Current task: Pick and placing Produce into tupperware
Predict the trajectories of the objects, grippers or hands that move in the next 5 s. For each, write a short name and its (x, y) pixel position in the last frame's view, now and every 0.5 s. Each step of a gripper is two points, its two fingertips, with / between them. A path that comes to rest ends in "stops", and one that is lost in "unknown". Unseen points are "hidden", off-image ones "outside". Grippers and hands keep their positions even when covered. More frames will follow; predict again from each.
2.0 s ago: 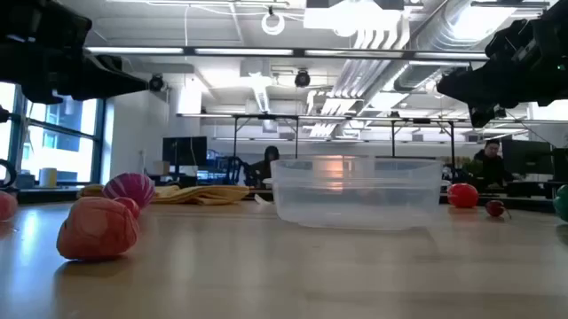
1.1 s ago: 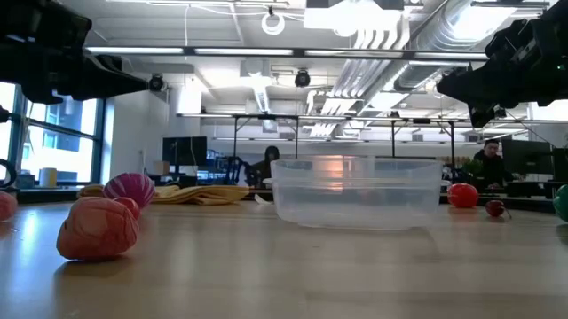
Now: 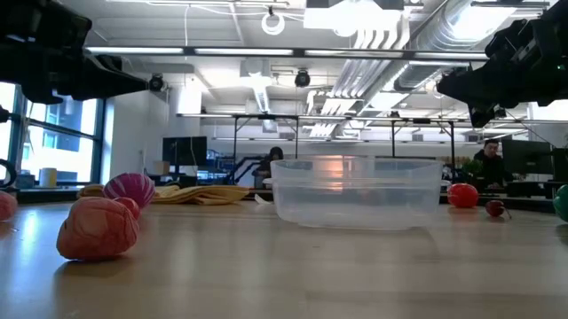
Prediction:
clear plastic container: (356, 192) (356, 192) (356, 192) (356, 192) (356, 192) (356, 192) (356, 192) (356, 192) (356, 192) (333, 192) (304, 191)
robot's left gripper: (146, 79)/(144, 79) (146, 79)/(144, 79) (146, 79)/(144, 79) (146, 78)/(144, 79) (149, 55)/(148, 55) (146, 39)/(144, 39) outside outside outside (122, 5)/(120, 4) (123, 6)/(121, 6)
robot's right gripper: (437, 91)/(437, 91) (437, 91)/(437, 91) (437, 91)/(437, 91) (437, 90)/(437, 90) (436, 90)/(436, 90) (435, 77)/(435, 77) (436, 65)/(436, 65) (439, 39)/(439, 39) (433, 139)/(433, 139) (442, 206)/(442, 206) (386, 216)/(386, 216)

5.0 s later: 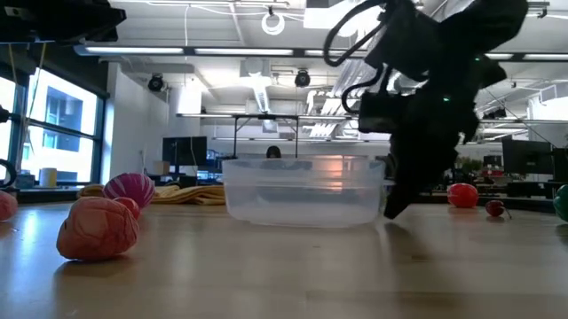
robot's left gripper: (123, 6)/(121, 6) (122, 13)/(120, 13) (122, 13)/(120, 13) (124, 14)/(121, 14) (132, 23)/(131, 23) (132, 26)/(130, 26) (125, 23)/(123, 23) (115, 23)/(112, 22) (126, 47)/(123, 46) (127, 40)/(124, 39) (127, 40)/(124, 39)
robot's right gripper: (386, 216)/(386, 216) (367, 210)/(367, 210) (361, 207)/(361, 207) (360, 199)/(360, 199) (374, 131)/(374, 131) (457, 67)/(457, 67) (503, 58)/(503, 58) (524, 53)/(524, 53) outside outside (563, 103)/outside

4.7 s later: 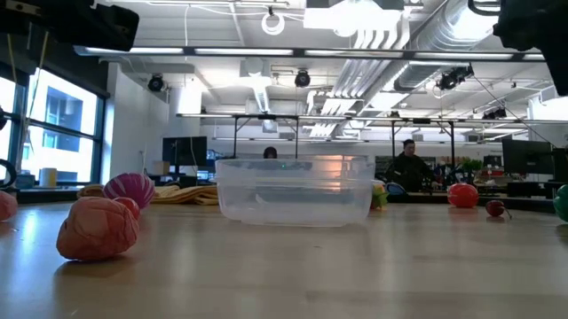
green lime: (564, 203) (564, 203) (564, 203) (564, 203) (560, 203) (558, 204) (557, 205) (557, 205) (557, 205) (557, 205) (529, 169)
robot's right gripper: outside (562, 115)/outside outside outside (566, 176)/outside (555, 172)/outside (554, 188)/outside (546, 208)/outside (535, 209)/outside (540, 211)/outside (541, 211)/outside

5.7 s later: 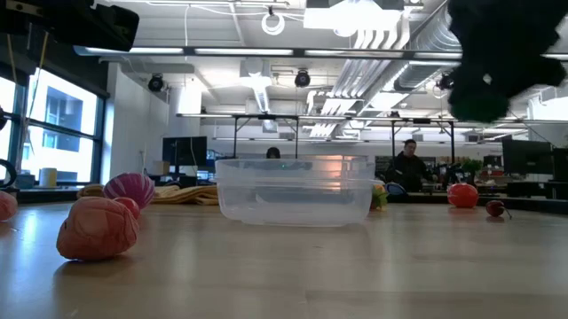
green lime: (477, 103) (359, 62) (293, 124) (286, 172) (282, 181) (279, 190) (275, 196) stops
robot's right gripper: (451, 103)/(469, 116) (334, 52)/(345, 70) (266, 119)/(277, 131) (274, 172)/(283, 175) (272, 179)/(282, 183) (268, 178)/(280, 181) (292, 128)/(308, 133) (423, 112)/(447, 104) (466, 146)/(499, 148) (482, 188)/(519, 192) (478, 209)/(516, 212)

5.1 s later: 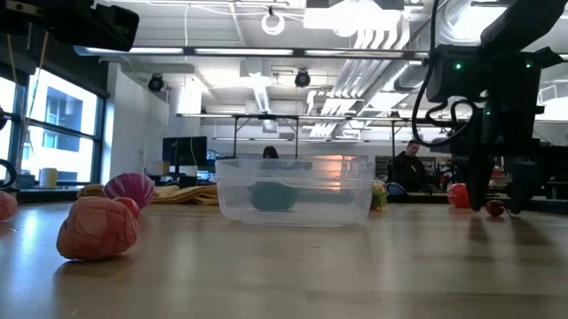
dark red cherry: (495, 208) (495, 208) (495, 208) (496, 209) (490, 203) (482, 194) (474, 186) (385, 108) (324, 114) (316, 159) (324, 184)
robot's right gripper: (477, 211)/(514, 213) (473, 215)/(507, 217) (479, 217)/(505, 218) (481, 217)/(500, 218) (483, 217)/(496, 218) (483, 216)/(495, 217) (466, 194)/(477, 194) (365, 90)/(372, 95) (302, 109)/(308, 114) (316, 170)/(321, 169) (321, 192)/(326, 191)

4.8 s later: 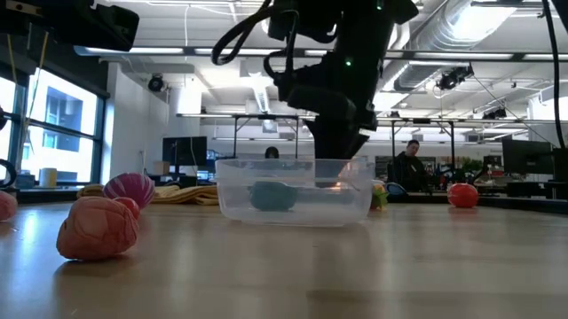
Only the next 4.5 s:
dark red cherry: (326, 179) (323, 188) (321, 199) stops
robot's right gripper: (322, 185)/(327, 183) (319, 194)/(324, 193) (316, 199)/(322, 198) (308, 169)/(319, 169) (350, 123)/(365, 125) (352, 170)/(367, 169) (350, 174)/(370, 172) (361, 191)/(384, 192) (359, 202)/(382, 204) (359, 201)/(381, 203)

